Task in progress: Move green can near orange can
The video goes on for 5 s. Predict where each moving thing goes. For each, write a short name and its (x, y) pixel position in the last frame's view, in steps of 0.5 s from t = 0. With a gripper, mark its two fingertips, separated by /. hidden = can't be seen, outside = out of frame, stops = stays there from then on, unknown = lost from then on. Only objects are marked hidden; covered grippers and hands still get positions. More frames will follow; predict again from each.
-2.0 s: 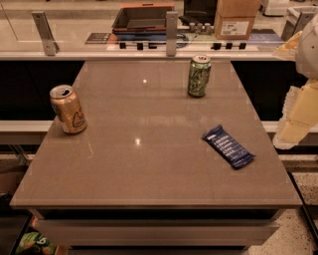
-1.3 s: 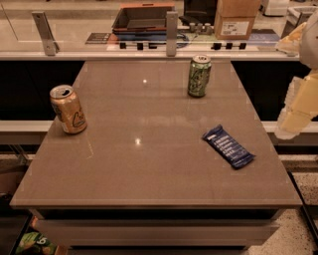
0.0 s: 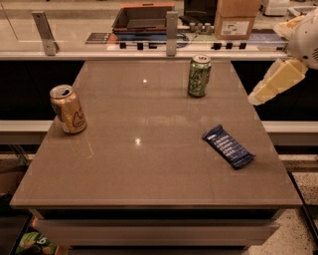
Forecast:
robot gripper with yellow fingers: (252, 100)/(275, 28) (246, 94)/(274, 30) (247, 90)/(276, 30) (245, 89)/(273, 31) (229, 89)/(256, 37) (213, 90)/(239, 43) (199, 93)/(227, 49) (196, 90)/(224, 48) (195, 87)/(224, 47) (194, 84)/(223, 52) (191, 83)/(221, 55)

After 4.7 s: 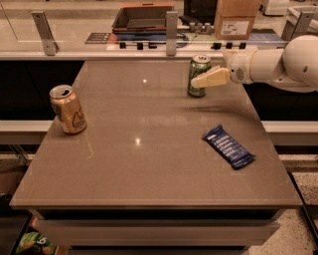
green soda can: (199, 76) (199, 76) (199, 76) (198, 77) (192, 78) (190, 77) (189, 76) (186, 73) (174, 72) (155, 77) (135, 87)
robot gripper with yellow fingers: (194, 83)/(223, 53) (189, 83)/(220, 56) (185, 83)/(214, 58) (182, 81)/(207, 60) (183, 77)/(199, 63) (181, 76)/(197, 62) (180, 75)/(195, 61) (177, 72)/(193, 58) (164, 72)/(180, 56) (145, 77)/(162, 59) (124, 88)/(141, 69)

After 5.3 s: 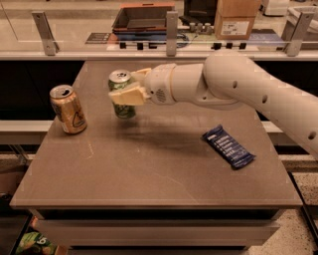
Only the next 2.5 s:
green soda can: (122, 94) (108, 103) (103, 109) (101, 111) stops
robot gripper with yellow fingers: (111, 96)/(128, 76) (95, 105)/(114, 84) (89, 110)/(108, 89) (86, 114)/(106, 90) (82, 118)/(106, 87) (80, 121)/(107, 85)

